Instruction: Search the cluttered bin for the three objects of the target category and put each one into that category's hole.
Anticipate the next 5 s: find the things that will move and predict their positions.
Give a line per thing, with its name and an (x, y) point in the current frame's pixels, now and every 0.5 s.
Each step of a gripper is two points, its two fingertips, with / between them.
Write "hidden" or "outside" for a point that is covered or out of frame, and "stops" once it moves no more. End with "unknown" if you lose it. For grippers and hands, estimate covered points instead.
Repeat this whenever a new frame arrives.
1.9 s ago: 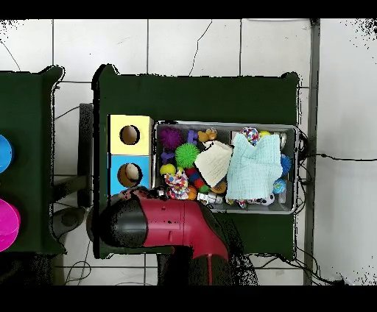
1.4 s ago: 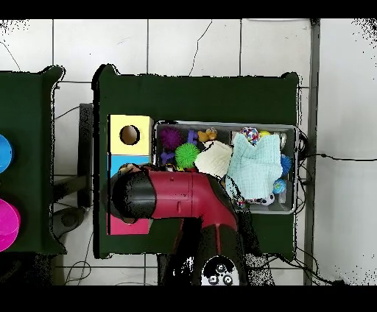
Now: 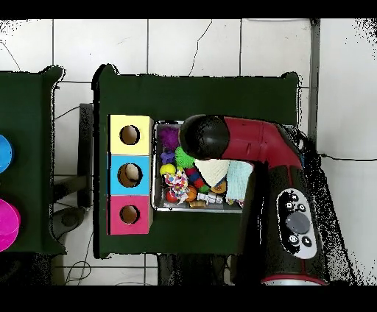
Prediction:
robot gripper: (191, 138)/(216, 138) (187, 127)/(212, 127) (187, 121)/(212, 121) (200, 122)/(224, 122) (201, 126)/(225, 126) (196, 128)/(219, 128) (188, 127)/(211, 127) (187, 126)/(210, 126) (191, 127)/(214, 127) (196, 130)/(218, 130) (198, 135)/(220, 135)

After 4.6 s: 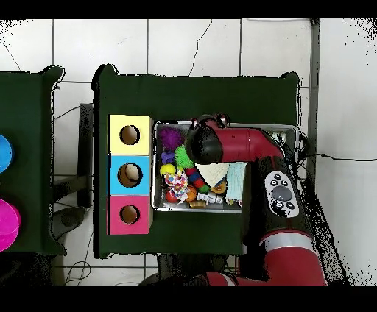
small brown plush animal: hidden hidden hidden (207, 135) (207, 135) (207, 135) (207, 135) hidden hidden (183, 124) (189, 123)
robot gripper: (197, 131)/(219, 131) (198, 136)/(220, 136) (198, 139)/(218, 139) (197, 142)/(218, 142) (199, 139)/(219, 139) (200, 136)/(219, 138) (201, 135)/(215, 137) (203, 136)/(213, 138) (189, 135)/(199, 136) (179, 127)/(190, 128) (184, 122)/(194, 124)

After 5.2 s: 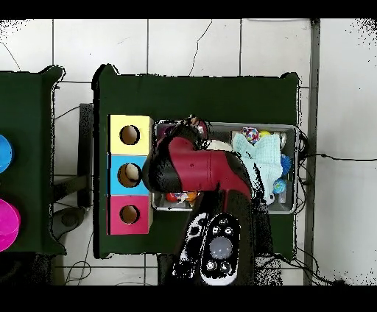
small brown plush animal: (191, 122) (186, 135) (173, 153) (159, 174) (148, 196) (137, 214) (136, 217) (135, 216) (131, 216) stops
robot gripper: (186, 121)/(197, 124) (181, 133)/(191, 136) (167, 151)/(178, 154) (153, 172)/(164, 175) (143, 194)/(153, 198) (132, 211)/(142, 215) (131, 215)/(141, 219) (130, 214)/(141, 218) (126, 213)/(136, 217) stops

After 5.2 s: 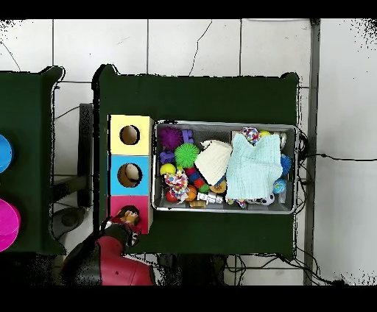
small brown plush animal: (130, 218) (126, 223) (125, 228) (129, 225) (130, 217) (130, 211) hidden hidden (131, 213) stops
robot gripper: (124, 215)/(135, 220) (121, 221)/(132, 225) (119, 226)/(130, 231) (123, 223)/(134, 227) (122, 212)/(139, 219) (120, 200)/(142, 209) (122, 184)/(144, 193) (132, 167)/(155, 175) (159, 158)/(183, 165) (181, 150)/(205, 156) (192, 147)/(214, 153)

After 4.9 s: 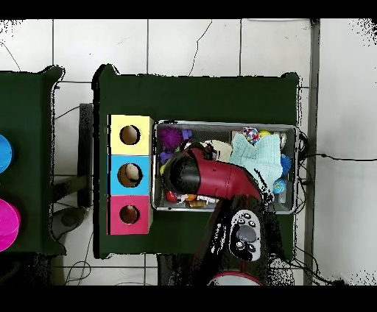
cream cloth: (213, 162) (214, 161) (219, 160) (222, 160) (222, 156) (221, 154) (220, 150) (216, 147) (204, 150) (185, 161) (172, 172)
robot gripper: (191, 147)/(214, 153) (194, 151)/(215, 157) (202, 156)/(222, 162) (207, 157)/(227, 164) (212, 153)/(226, 158) (216, 152)/(222, 154) (214, 147)/(219, 150) (209, 143)/(215, 145) (197, 147)/(202, 149) (176, 161)/(182, 164) (161, 174)/(167, 177)

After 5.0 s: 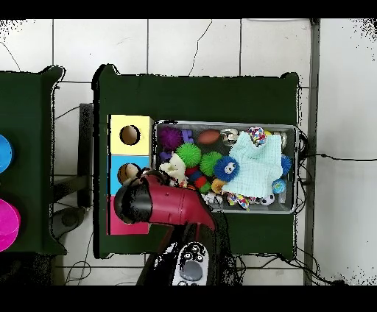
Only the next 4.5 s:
cream cloth: (173, 172) (170, 177) (170, 180) stops
robot gripper: (163, 173)/(168, 175) (155, 183)/(160, 185) (154, 188)/(160, 191) (151, 186)/(171, 194) (182, 180)/(203, 190) (217, 178)/(239, 189) (217, 178)/(238, 188) (217, 179)/(238, 187) (225, 176)/(246, 184) (230, 173)/(251, 181)

